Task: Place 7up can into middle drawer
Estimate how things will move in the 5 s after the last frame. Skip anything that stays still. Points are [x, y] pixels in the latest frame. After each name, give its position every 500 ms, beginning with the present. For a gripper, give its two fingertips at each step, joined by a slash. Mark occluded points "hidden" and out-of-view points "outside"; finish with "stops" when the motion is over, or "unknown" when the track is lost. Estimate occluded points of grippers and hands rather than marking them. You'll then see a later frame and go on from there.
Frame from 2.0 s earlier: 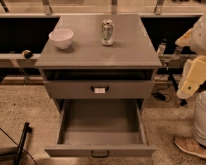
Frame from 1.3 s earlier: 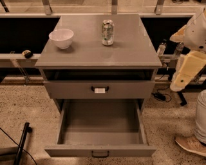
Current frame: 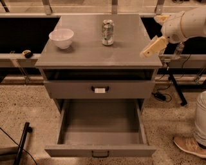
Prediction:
7up can: [108, 33] [108, 33] [108, 33] [108, 33] [108, 33] [108, 33] [108, 33] [106, 33] [113, 37] [124, 43] [135, 48]
robot gripper: [141, 55]/[154, 18] [140, 55]/[154, 18] [130, 46]/[147, 12] [117, 35]/[136, 6] [105, 33]/[128, 11] [100, 31]/[121, 13] [95, 30]/[116, 15] [97, 29]/[106, 21] [105, 34]/[110, 25] [117, 42]/[121, 30] [129, 49]/[133, 34]

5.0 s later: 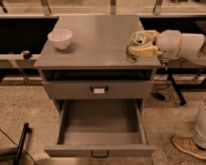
7up can: [135, 48] [141, 60] [138, 74] [129, 89] [127, 99] [130, 107] [132, 116] [130, 117] [120, 120] [112, 123] [108, 125]
robot gripper: [129, 49]/[133, 34] [135, 62]/[138, 46] [132, 76]/[135, 61] [124, 92]/[126, 77] [123, 102]/[124, 87] [125, 110]/[127, 96] [128, 119]/[130, 106] [125, 120]/[127, 107] [115, 124]/[117, 111] [107, 126]/[109, 114] [103, 128]/[105, 116]

